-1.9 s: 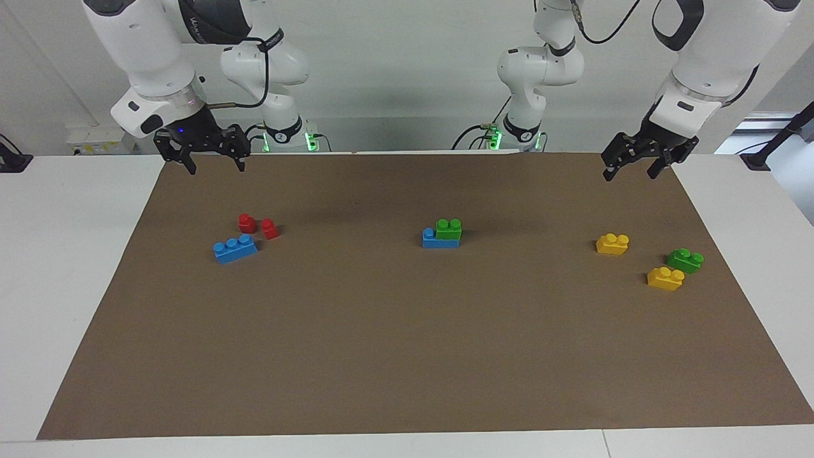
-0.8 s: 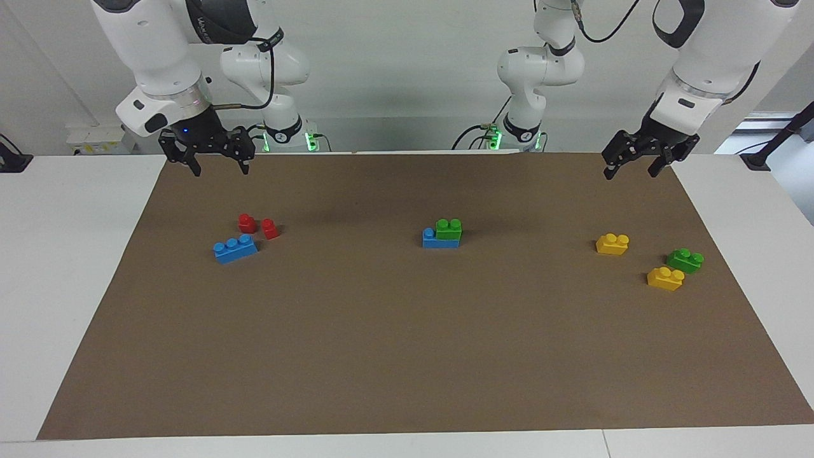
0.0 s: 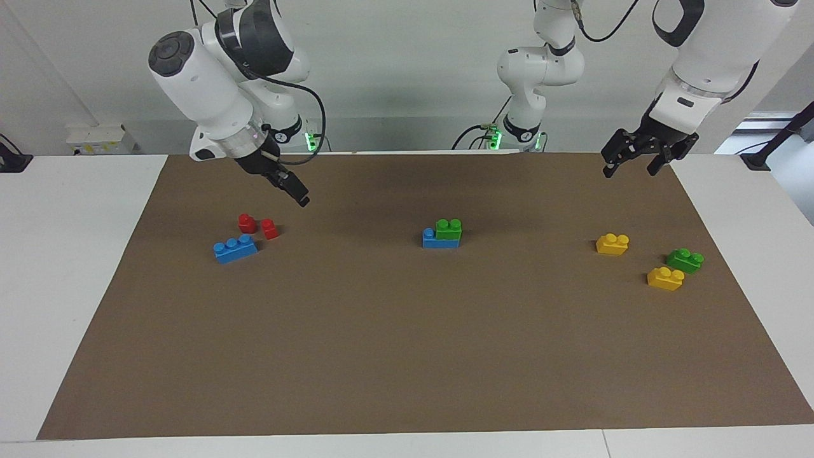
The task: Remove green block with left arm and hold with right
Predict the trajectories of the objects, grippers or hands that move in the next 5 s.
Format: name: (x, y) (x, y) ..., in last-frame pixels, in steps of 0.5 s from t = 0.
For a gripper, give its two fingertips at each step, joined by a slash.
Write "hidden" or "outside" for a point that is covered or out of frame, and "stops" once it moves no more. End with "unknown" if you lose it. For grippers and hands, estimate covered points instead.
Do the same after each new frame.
robot's left gripper: (610, 174)/(651, 172) (609, 174)/(650, 171) (602, 176)/(640, 169) (561, 176)/(590, 159) (523, 181)/(537, 155) (493, 191)/(495, 164) (466, 199)/(464, 173) (459, 216)/(453, 190) (457, 228)/(451, 202) (451, 230)/(445, 204) (452, 233)/(446, 207)
robot's right gripper: (286, 184)/(309, 204) (329, 187)/(339, 215) (364, 201)/(370, 229) (385, 212)/(388, 239) (399, 219)/(403, 245) (417, 223)/(419, 248) (421, 225)/(424, 250) (427, 234)/(428, 243) stops

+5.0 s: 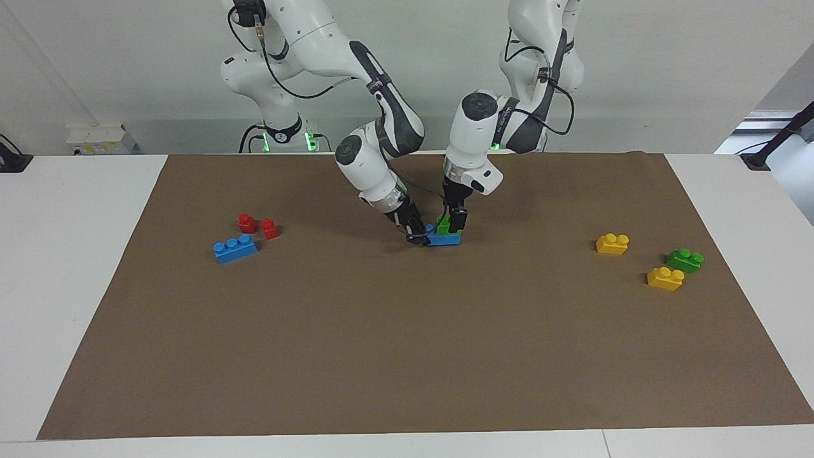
green block: (449, 225) (449, 225) (450, 225) (490, 205) (563, 208) (591, 241) (597, 263) (607, 285) (613, 295) stops
long blue block: (441, 235) (441, 235) (441, 235) (428, 240) (359, 259) (297, 270) (278, 273) stops
robot's left gripper: (452, 233)/(446, 207) (451, 231)/(449, 219) (452, 229)/(450, 220) (498, 207)/(496, 198) (570, 212)/(570, 202) (596, 242)/(599, 233) (604, 282)/(607, 272) (615, 299)/(617, 289) (612, 307)/(618, 289) (617, 304)/(630, 280) (619, 260)/(645, 244)
robot's right gripper: (427, 235)/(428, 244) (427, 235)/(428, 244) (427, 236)/(428, 245) (426, 238)/(427, 247) (356, 259)/(358, 270) (278, 273)/(278, 285) (261, 276)/(261, 287) (265, 276)/(265, 289) (254, 263)/(254, 292) (234, 228)/(248, 252) (205, 174)/(243, 182)

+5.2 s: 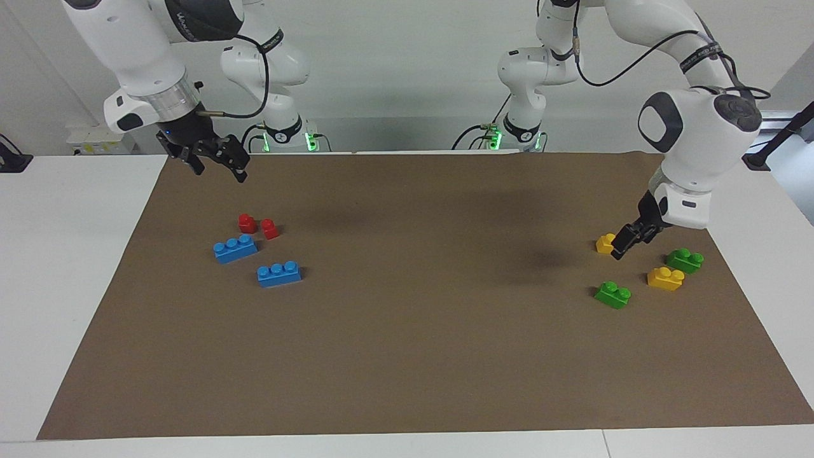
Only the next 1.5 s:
robot's left gripper: (620, 244)/(649, 230) (624, 186)/(662, 180) (617, 166)/(658, 165) (616, 165)/(657, 164)

